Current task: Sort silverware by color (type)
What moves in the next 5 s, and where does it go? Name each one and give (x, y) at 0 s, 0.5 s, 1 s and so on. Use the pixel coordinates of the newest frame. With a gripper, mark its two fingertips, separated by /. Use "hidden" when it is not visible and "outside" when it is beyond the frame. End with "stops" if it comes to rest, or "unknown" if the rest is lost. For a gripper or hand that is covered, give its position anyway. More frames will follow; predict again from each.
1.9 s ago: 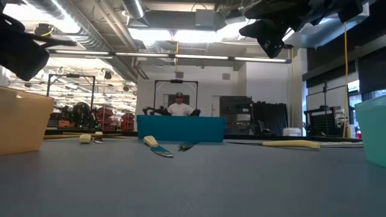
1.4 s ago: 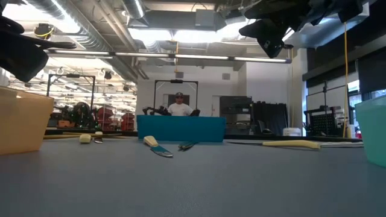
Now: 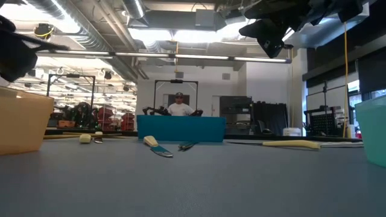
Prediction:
robot's left gripper: outside outside outside (141, 2)/outside (152, 31)/(163, 14) (168, 41)/(180, 25) (151, 97)/(166, 89) (143, 131)/(159, 127) (145, 139)/(162, 135) (147, 138)/(164, 134) (150, 143)/(166, 138)

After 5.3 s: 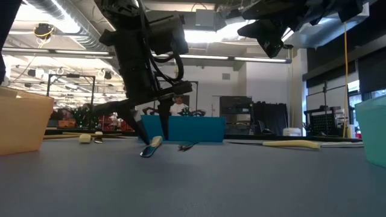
table knife with cream handle: (151, 146) (151, 146) (147, 147) (144, 147) (146, 144) (178, 126) (218, 99) (226, 86) (226, 87) (230, 94) (234, 100)
robot's left gripper: (150, 145)/(166, 140) (150, 145)/(166, 141) (150, 145)/(164, 141) (152, 144)/(159, 143) (152, 144)/(159, 142) (188, 122)/(193, 119) (226, 66)/(230, 61) stops
robot's right gripper: (243, 19)/(239, 32) (243, 19)/(239, 33) (243, 19)/(239, 33) (243, 19)/(239, 33) (243, 19)/(239, 33) (249, 0)/(245, 16) (257, 2)/(256, 16) (239, 28)/(241, 41) (222, 47)/(226, 58) (218, 59)/(223, 69) (217, 56)/(218, 58)

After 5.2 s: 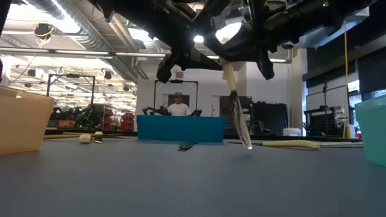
table knife with cream handle: (236, 102) (247, 87) hidden hidden hidden hidden hidden hidden hidden hidden hidden
robot's left gripper: (223, 65)/(230, 58) (228, 59)/(235, 50) (231, 44)/(238, 34) (230, 44)/(237, 33) (230, 44)/(238, 33) (230, 44)/(238, 33) (230, 44)/(237, 33) (230, 44)/(237, 33) (230, 44)/(237, 34) (230, 45)/(237, 34) (232, 41)/(239, 31)
robot's right gripper: (217, 57)/(218, 59) (227, 41)/(227, 42) outside outside outside outside outside outside outside outside outside/(375, 10)

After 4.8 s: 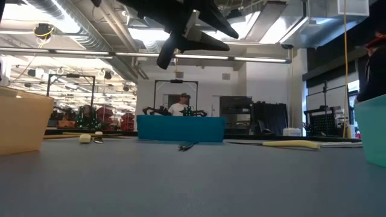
robot's left gripper: (230, 46)/(237, 35) (239, 19)/(245, 9) outside outside (145, 19)/(148, 14) (87, 59)/(91, 59) (58, 93)/(61, 94) (56, 115)/(59, 116) (53, 131)/(56, 132) (54, 133)/(57, 134) (63, 126)/(66, 127)
robot's right gripper: outside outside outside/(324, 6) (286, 6)/(288, 22) (270, 26)/(273, 39) (269, 31)/(272, 43) stops

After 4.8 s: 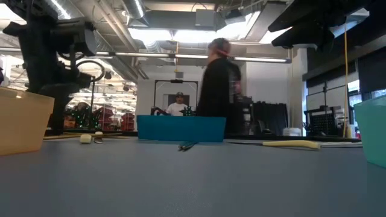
wooden chopstick: (75, 136) (75, 136) (75, 136) (75, 136) (75, 136) (75, 136) (77, 130) (87, 106) (123, 70) (161, 72) (183, 95)
robot's left gripper: (58, 130)/(61, 131) (64, 130)/(67, 131) (56, 140)/(59, 140) (56, 141)/(58, 141) (56, 141)/(58, 141) (57, 141)/(57, 141) (67, 133)/(67, 133) (88, 111)/(88, 110) (147, 51)/(148, 50) (180, 48)/(181, 48) (178, 98)/(179, 99)

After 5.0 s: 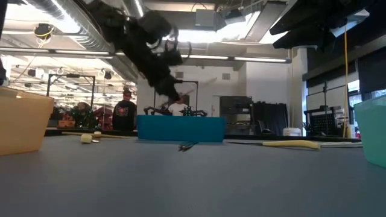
wooden chopstick: (183, 95) (182, 110) hidden hidden hidden hidden hidden hidden hidden hidden hidden
robot's left gripper: (178, 98)/(179, 99) (173, 113)/(173, 114) (173, 113)/(174, 115) (172, 112)/(174, 115) (173, 108)/(176, 112) (192, 63)/(195, 64) (193, 18)/(195, 13) outside outside stops
robot's right gripper: (270, 34)/(274, 46) (270, 34)/(274, 46) (270, 34)/(274, 46) (270, 34)/(274, 46) (271, 34)/(274, 46) (271, 34)/(274, 46) (273, 34)/(275, 46) (281, 16)/(278, 30) (274, 15)/(276, 26) (275, 67)/(282, 73) (278, 106)/(285, 108)

